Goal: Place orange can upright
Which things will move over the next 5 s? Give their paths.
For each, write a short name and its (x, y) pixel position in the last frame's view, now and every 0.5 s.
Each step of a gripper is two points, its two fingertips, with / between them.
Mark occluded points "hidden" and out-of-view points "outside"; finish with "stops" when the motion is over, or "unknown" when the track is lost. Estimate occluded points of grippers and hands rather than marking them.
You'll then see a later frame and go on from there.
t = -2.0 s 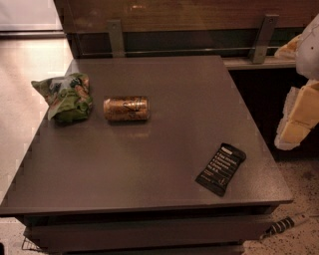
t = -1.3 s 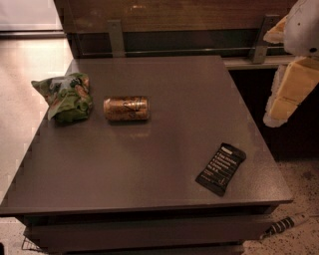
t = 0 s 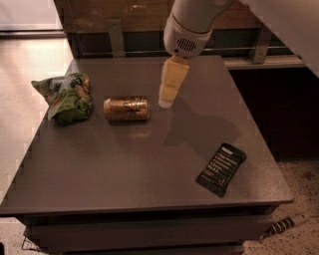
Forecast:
orange can: (127, 109) (127, 109) (127, 109) (127, 109) (127, 109) (127, 109) (127, 109) (126, 107) (126, 107) (126, 107) (130, 98)
robot gripper: (165, 105)/(169, 56) (159, 104)/(163, 59) (153, 104)/(157, 62) (142, 109)/(146, 70) (126, 119)/(130, 81) (124, 127)/(127, 89) (123, 125)/(125, 98) (122, 122)/(124, 101) (122, 122)/(124, 102) (121, 122)/(124, 102) (125, 114)/(127, 93)

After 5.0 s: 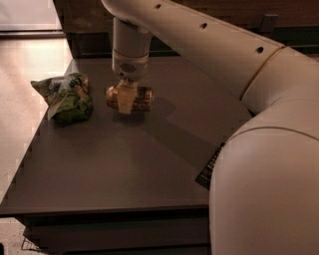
orange can: (130, 98) (136, 81) (143, 77) (142, 78) (130, 79) (119, 81) (112, 88) (111, 97) (112, 99) (112, 98) (113, 96)
robot gripper: (125, 114)/(127, 93) (129, 95)/(132, 76) (133, 91)/(136, 71) (131, 91)/(134, 70) (117, 89)/(122, 67) (106, 90)/(112, 67) (99, 97)/(106, 73) (97, 107)/(104, 84) (97, 108)/(104, 85) (99, 104)/(105, 82) (99, 101)/(106, 80)

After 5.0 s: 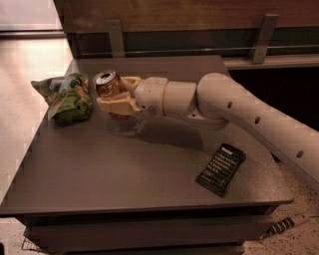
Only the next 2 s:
orange can: (113, 96) (116, 97) (122, 102) (124, 102) (124, 102)
robot gripper: (99, 101)/(106, 80) (102, 101)/(109, 81) (107, 106)/(116, 87) (109, 107)/(118, 88) (109, 107)/(118, 88)

